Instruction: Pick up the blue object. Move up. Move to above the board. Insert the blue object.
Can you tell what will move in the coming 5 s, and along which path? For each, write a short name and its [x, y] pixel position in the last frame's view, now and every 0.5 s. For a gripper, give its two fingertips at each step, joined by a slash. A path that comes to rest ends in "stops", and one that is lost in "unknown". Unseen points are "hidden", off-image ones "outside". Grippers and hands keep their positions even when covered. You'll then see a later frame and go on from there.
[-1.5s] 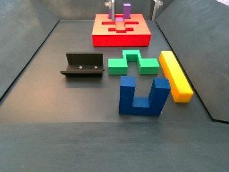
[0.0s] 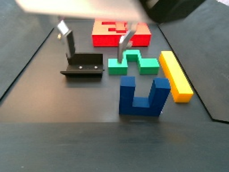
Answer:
blue U-shaped block: [143, 97] [143, 97] [143, 97] [143, 97] [143, 97] [143, 97] [143, 97] [143, 97] [145, 96] [145, 94] [143, 91]
gripper: [72, 55]/[116, 62] [72, 61]/[115, 69] [75, 70]/[116, 74] [84, 67]/[126, 68] [96, 70]/[137, 71] [99, 75]/[138, 75] [105, 83]/[143, 82] [107, 85]/[144, 84] [109, 88]/[146, 87] [119, 87]/[136, 87] [117, 83]/[133, 83]

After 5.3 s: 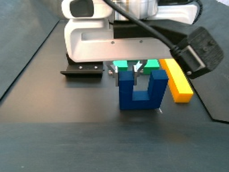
blue U-shaped block: [142, 90] [143, 81] [146, 64] [153, 22] [152, 0] hidden hidden hidden [122, 0] [117, 5] [111, 11]
gripper: [116, 82]/[132, 82] [115, 80]/[131, 80] [114, 64]/[132, 63] outside outside outside outside outside outside outside [95, 2]/[105, 3]

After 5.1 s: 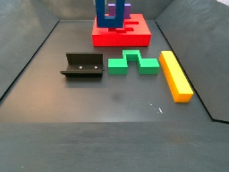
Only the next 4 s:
blue U-shaped block: [110, 12] [112, 11] [120, 11] [122, 14] [122, 16] [123, 17] [123, 17] [121, 21] [121, 27]
gripper: [94, 3]/[105, 4] [96, 4]/[106, 4] [104, 4]/[114, 4] [107, 7]/[116, 7] [107, 9]/[116, 9] [108, 10]/[118, 9] [107, 9]/[117, 9] [105, 14]/[115, 14] [106, 21]/[115, 21]

